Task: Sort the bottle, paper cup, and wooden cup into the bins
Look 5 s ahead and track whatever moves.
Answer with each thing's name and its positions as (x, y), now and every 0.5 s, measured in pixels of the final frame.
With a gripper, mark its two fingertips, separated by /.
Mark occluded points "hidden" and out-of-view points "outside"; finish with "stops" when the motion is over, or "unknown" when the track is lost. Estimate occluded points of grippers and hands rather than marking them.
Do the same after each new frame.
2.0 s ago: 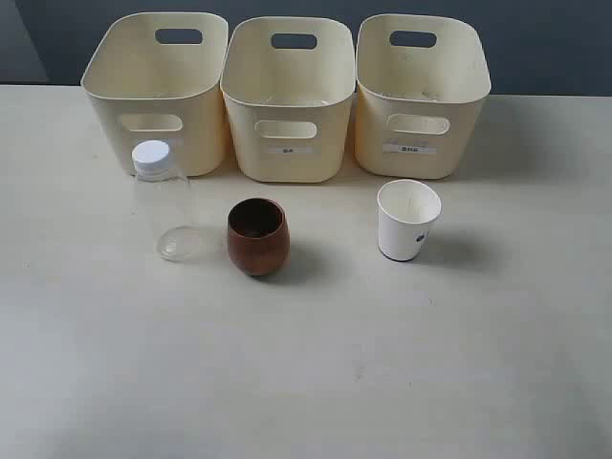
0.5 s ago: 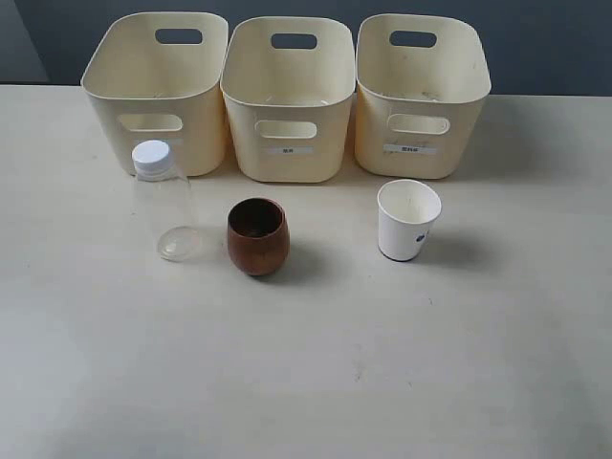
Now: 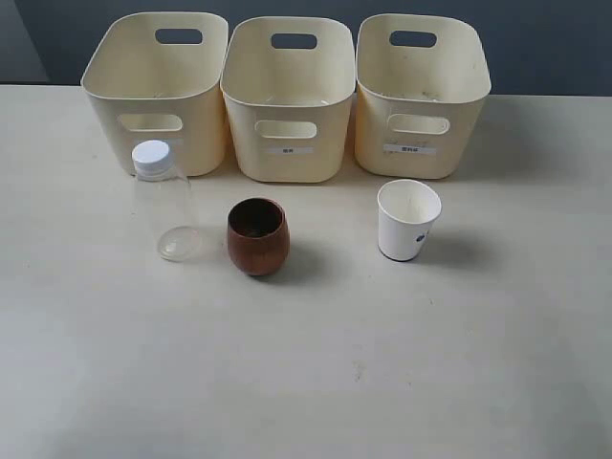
robot's right gripper: outside outside (596, 266)/(596, 266) (546, 298)/(546, 298) outside outside outside (305, 107)/(305, 107) (181, 150)/(181, 150) (140, 191)/(170, 170) (129, 172)/(165, 148)

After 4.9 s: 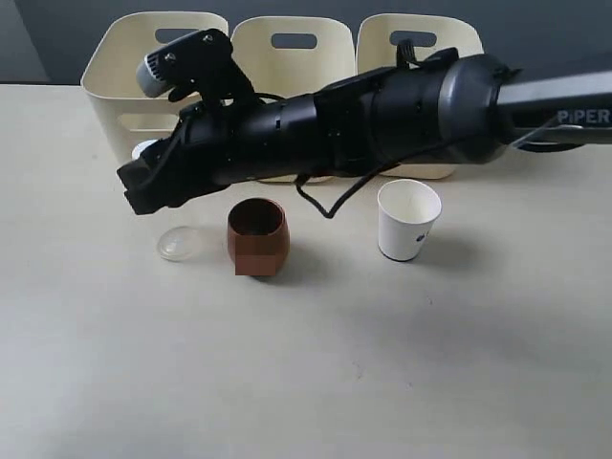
clear plastic bottle with white cap: (166, 202) (166, 202) (166, 201) (166, 199) (165, 197) (180, 161) (195, 126) (210, 90) (312, 52) hidden (491, 34)
robot's right gripper: (120, 178)/(157, 153) (124, 173)/(175, 141) (120, 174)/(169, 144) (133, 173)/(182, 144) (127, 177)/(175, 149) (121, 174)/(166, 151) (94, 86)/(148, 61) (165, 67)/(219, 37) (267, 26)/outside outside outside

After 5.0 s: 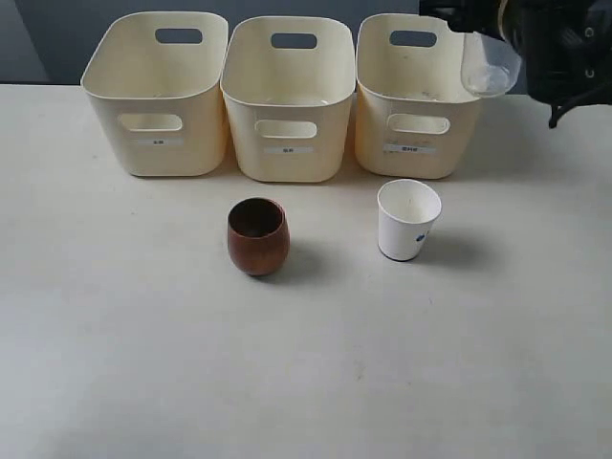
clear plastic bottle with white cap: (491, 34) (453, 32) (437, 37) (418, 67) (423, 94) (418, 96) (413, 99) stops
robot's right gripper: outside outside outside outside (415, 5)/outside (435, 33)/(520, 20) (418, 122)/(500, 108) (405, 177)/(483, 162) (409, 189)/(455, 180) (412, 203)/(447, 195) (407, 199)/(441, 192)

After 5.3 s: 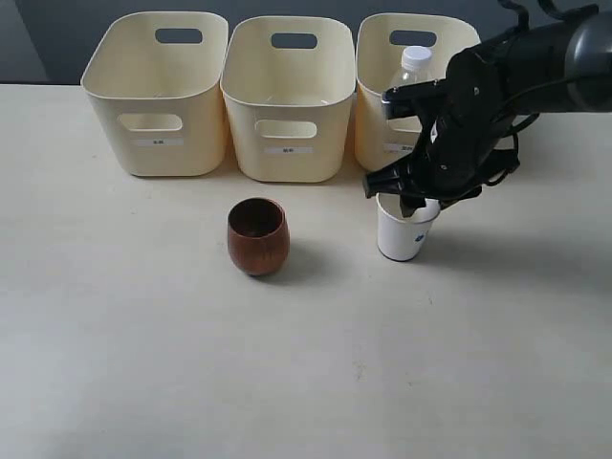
white paper cup: (406, 220) (391, 203) (370, 131) (345, 34) (323, 20) (312, 42) (305, 71) (297, 100) hidden hidden hidden
robot's right gripper: (404, 208)/(438, 201) (415, 198)/(417, 197) (395, 113)/(396, 113) (380, 24)/(382, 25) (356, 8)/(357, 8) (326, 26)/(343, 32) (314, 46)/(353, 58) (310, 57)/(352, 65) (238, 119)/(285, 116) (246, 178)/(291, 169) (253, 215)/(295, 204)

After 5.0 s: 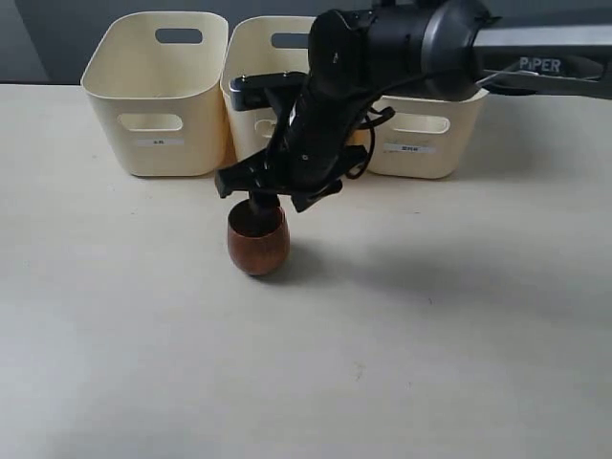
brown wooden cup: (258, 236) (249, 239) (186, 165) (119, 62) (115, 30) (142, 63) (179, 102) (203, 79) stops
robot's right gripper: (253, 215)/(295, 204) (269, 220)/(279, 217) (237, 168)/(242, 167) (145, 29)/(152, 30) (153, 10)/(159, 11) (165, 32)/(172, 34) (144, 24)/(190, 32) (172, 18)/(222, 11) outside outside outside

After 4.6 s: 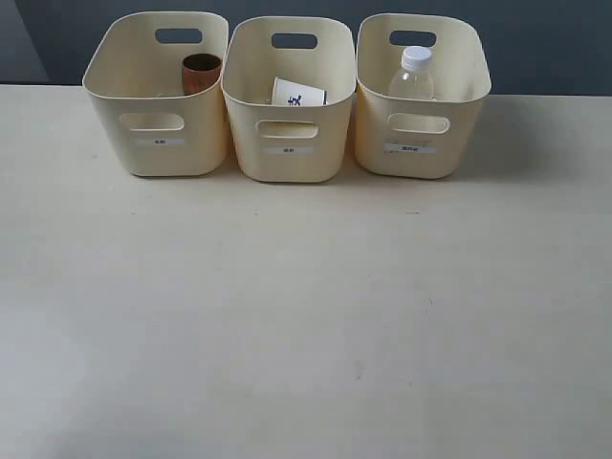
robot's right gripper: outside outside outside outside (577, 305)/outside (563, 319)/(605, 297) (558, 326)/(594, 311) (581, 304)/outside outside outside outside

